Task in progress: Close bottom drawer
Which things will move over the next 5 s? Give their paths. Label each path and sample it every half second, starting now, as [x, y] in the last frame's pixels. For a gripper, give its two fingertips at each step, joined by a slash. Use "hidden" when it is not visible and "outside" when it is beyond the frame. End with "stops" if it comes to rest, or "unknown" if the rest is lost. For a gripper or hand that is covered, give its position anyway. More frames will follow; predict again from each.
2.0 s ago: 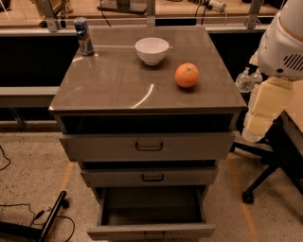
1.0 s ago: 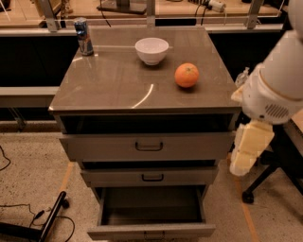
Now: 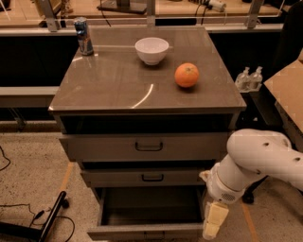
robot gripper with cream fingers: [209, 238]/[206, 228] [207, 239]/[204, 230] [201, 240]/[199, 236] [197, 240]/[196, 240] outside outside outside outside outside outside outside

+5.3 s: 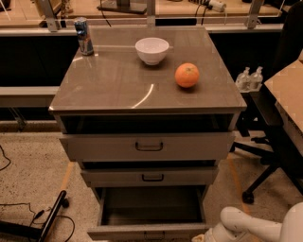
grey drawer with black handle: [151, 214] [151, 214] [151, 214] [151, 214] [151, 214] [151, 213] [151, 211] [151, 207] [151, 201] [151, 197] [151, 195]
robot gripper with cream fingers: outside outside outside outside [189, 240]/[189, 240] [185, 240]/[184, 240] [181, 240]/[180, 240] [177, 238]/[177, 235] [174, 231]/[173, 227] [172, 223]/[171, 220] [171, 219]/[170, 216]

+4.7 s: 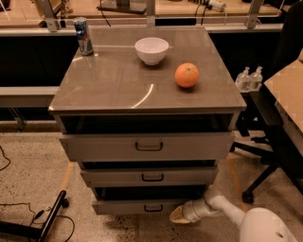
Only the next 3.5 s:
robot gripper with cream fingers: [171, 221]/[170, 217] [171, 218]/[170, 215] [171, 216]/[170, 212] [171, 214]/[170, 211] [170, 213]/[169, 210] [182, 217]/[181, 214] [196, 229]/[196, 225] [195, 230]/[195, 226]

